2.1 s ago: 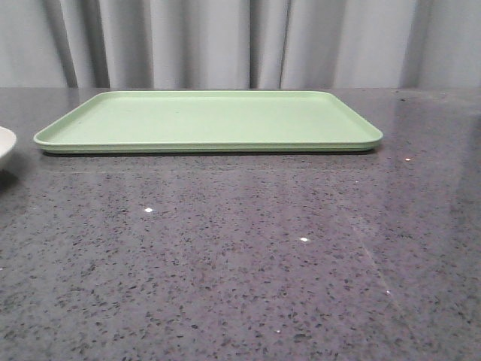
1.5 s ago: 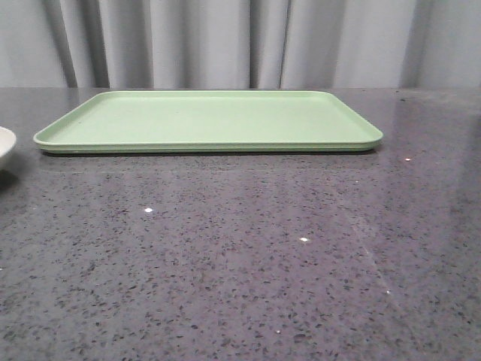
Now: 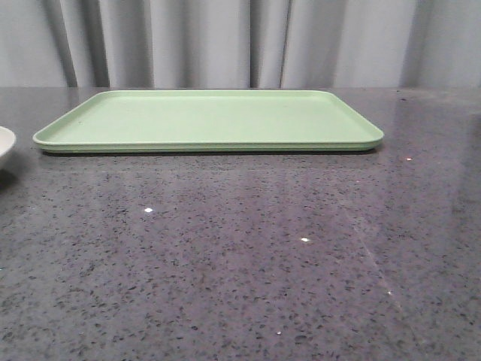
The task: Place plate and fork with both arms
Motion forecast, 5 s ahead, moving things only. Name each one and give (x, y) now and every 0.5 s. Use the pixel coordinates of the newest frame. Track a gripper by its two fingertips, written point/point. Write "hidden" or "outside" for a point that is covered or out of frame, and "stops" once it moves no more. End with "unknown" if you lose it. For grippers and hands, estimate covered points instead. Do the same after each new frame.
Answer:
pale pink plate: (6, 146) (6, 146) (6, 146) (6, 146) (6, 146) (7, 148) (13, 129) (27, 64) (98, 36) (225, 65) (235, 81)
yellow plastic fork: hidden hidden hidden hidden hidden hidden hidden (11, 51) (130, 32) (250, 63) (258, 80)
light blue spoon: hidden hidden hidden hidden hidden hidden hidden hidden (101, 29) (226, 61) (235, 77)
robot's left gripper: outside outside outside outside outside outside outside outside outside (141, 58)/(142, 57) (153, 70)/(155, 69)

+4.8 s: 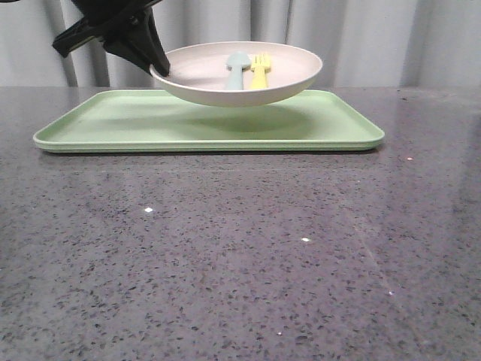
pale pink plate: (236, 74) (231, 97) (230, 111) stops
yellow plastic fork: (259, 72) (254, 97) (253, 109) (255, 112) stops
light blue spoon: (237, 70) (232, 93) (230, 106) (233, 110) stops
robot's left gripper: (153, 69)/(155, 68) (150, 87)/(152, 86) (148, 97)/(152, 96) (139, 98)/(163, 86) (62, 29)/(92, 18) outside outside stops
robot's right gripper: outside outside outside outside outside outside outside/(324, 3) (237, 63)/(276, 67) (243, 86)/(281, 88) (241, 106)/(278, 107) (247, 115)/(271, 116)

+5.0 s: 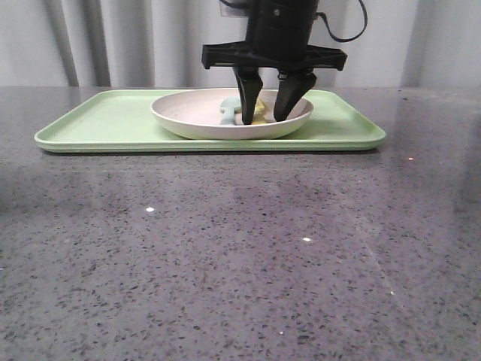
yellow plastic fork: (258, 113) (261, 107) (303, 98) (346, 90) (342, 102) (332, 118) (325, 127) stops
robot's right gripper: (245, 115)/(273, 116) (254, 111)/(261, 111) (278, 57)/(285, 58) (355, 84)/(362, 85) (334, 103)/(341, 104) (318, 102)/(354, 106) (356, 64)/(394, 69) (457, 3)/outside outside outside outside

